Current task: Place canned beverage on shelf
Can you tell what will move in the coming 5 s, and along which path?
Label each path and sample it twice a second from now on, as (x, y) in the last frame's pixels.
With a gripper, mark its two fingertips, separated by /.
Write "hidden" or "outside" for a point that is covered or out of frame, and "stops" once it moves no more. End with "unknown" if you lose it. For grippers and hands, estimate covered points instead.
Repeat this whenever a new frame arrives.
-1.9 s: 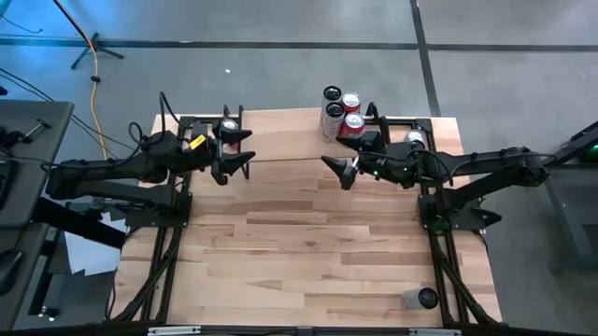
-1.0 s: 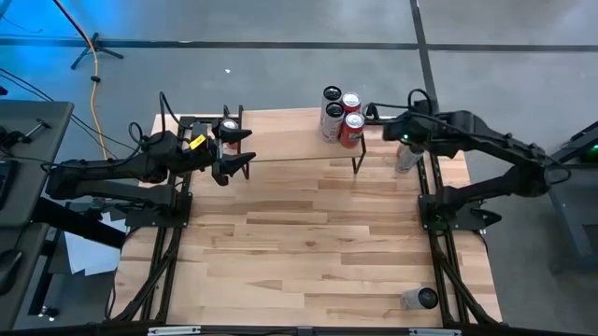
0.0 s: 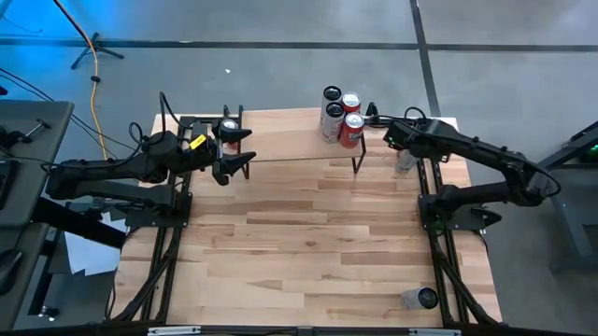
slim silver-blue beverage can: (408, 157) (408, 157) (408, 156) (400, 157) (365, 168) (315, 185) (301, 185) (298, 185) (298, 186) (295, 178) (271, 141)
robot's left gripper: (253, 133)/(255, 152) (253, 133)/(255, 152) (253, 134)/(256, 154) (253, 134)/(256, 154) (253, 134)/(256, 154) (276, 159)/(274, 182) (291, 174)/(289, 196) (300, 176)/(299, 198) (300, 182)/(299, 192) (296, 173)/(296, 183) (262, 133)/(267, 142)
robot's right gripper: (405, 143)/(428, 150) (404, 149)/(426, 156) (406, 150)/(420, 154) (398, 144)/(413, 143) (368, 168)/(375, 158) (315, 186)/(319, 170) (300, 186)/(302, 169) (299, 186)/(301, 169) (299, 187)/(301, 169) (298, 187)/(301, 161) (321, 159)/(332, 134)

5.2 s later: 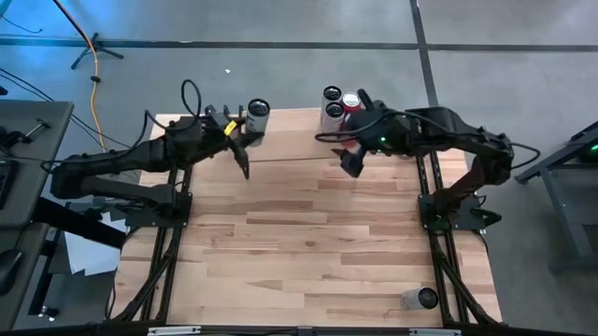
slim silver-blue beverage can: (256, 122) (291, 130) (286, 127) (283, 125) (284, 126) stops
robot's left gripper: (253, 119)/(259, 128) (286, 124)/(292, 133) (279, 121)/(286, 127) (280, 123)/(287, 129) (280, 123)/(289, 131) (280, 123)/(290, 132) (275, 118)/(290, 131) (276, 120)/(291, 134) (277, 122)/(292, 137) (259, 123)/(277, 138) (250, 135)/(264, 149)
robot's right gripper: (333, 150)/(346, 125) (353, 156)/(370, 133) (354, 166)/(372, 148) (349, 164)/(367, 146) stops

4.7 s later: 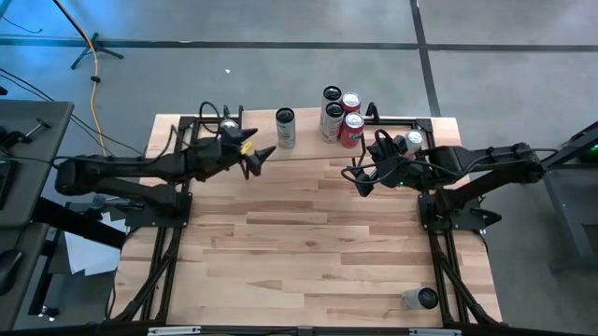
slim silver-blue beverage can: (286, 129) (286, 129) (286, 129) (286, 129) (286, 129) (286, 129) (286, 129) (293, 127) (301, 126) (297, 132) (291, 131)
robot's left gripper: (259, 130)/(273, 146) (249, 134)/(264, 147) (249, 134)/(264, 148) (258, 128)/(266, 148) (266, 125)/(266, 126) (271, 127)/(271, 127) (275, 129)/(275, 129) (281, 127)/(281, 127) (290, 126)/(290, 126) (290, 130)/(290, 130) (292, 114)/(292, 116)

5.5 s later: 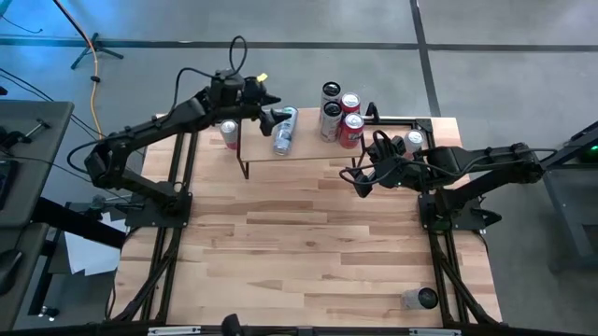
slim silver-blue beverage can: (285, 131) (290, 132) (293, 132) (290, 129) (284, 100) (264, 119) (282, 125) stops
robot's left gripper: (281, 101)/(289, 114) (283, 107)/(297, 120) (289, 121)/(302, 134) (283, 126)/(290, 134) (277, 102)/(284, 110) (266, 119)/(271, 125) (282, 125)/(287, 133) (282, 125)/(288, 134) stops
robot's right gripper: (347, 167)/(364, 150) (347, 163)/(365, 146) (347, 163)/(365, 146) (347, 163)/(365, 146) (347, 163)/(365, 146) (330, 152)/(349, 137) (314, 100)/(322, 97) (298, 105)/(298, 105) (293, 110)/(293, 110) (289, 115)/(289, 115) (289, 117)/(289, 117)

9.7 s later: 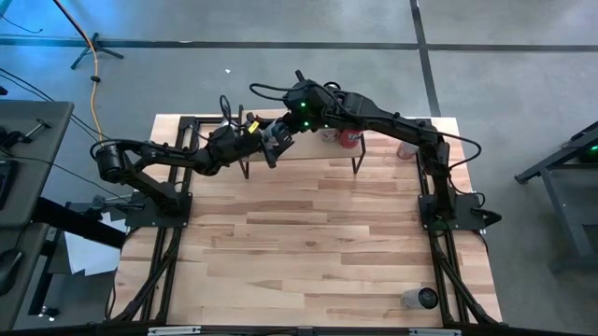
robot's left gripper: (283, 121)/(293, 141) (286, 115)/(296, 135) (287, 117)/(297, 138) (283, 111)/(295, 131) (278, 105)/(291, 125) (276, 104)/(290, 123) (277, 107)/(290, 126) (277, 107)/(290, 126) (276, 112)/(287, 131) (280, 112)/(289, 132) (284, 120)/(288, 132)
robot's right gripper: (279, 122)/(279, 122) (275, 117)/(275, 117) (274, 110)/(274, 110) (273, 104)/(273, 104) (281, 92)/(281, 92) (307, 75)/(307, 75) (340, 87)/(340, 87) (368, 86)/(368, 86) (370, 89)/(370, 89) (369, 89)/(369, 89) (365, 99)/(365, 99)

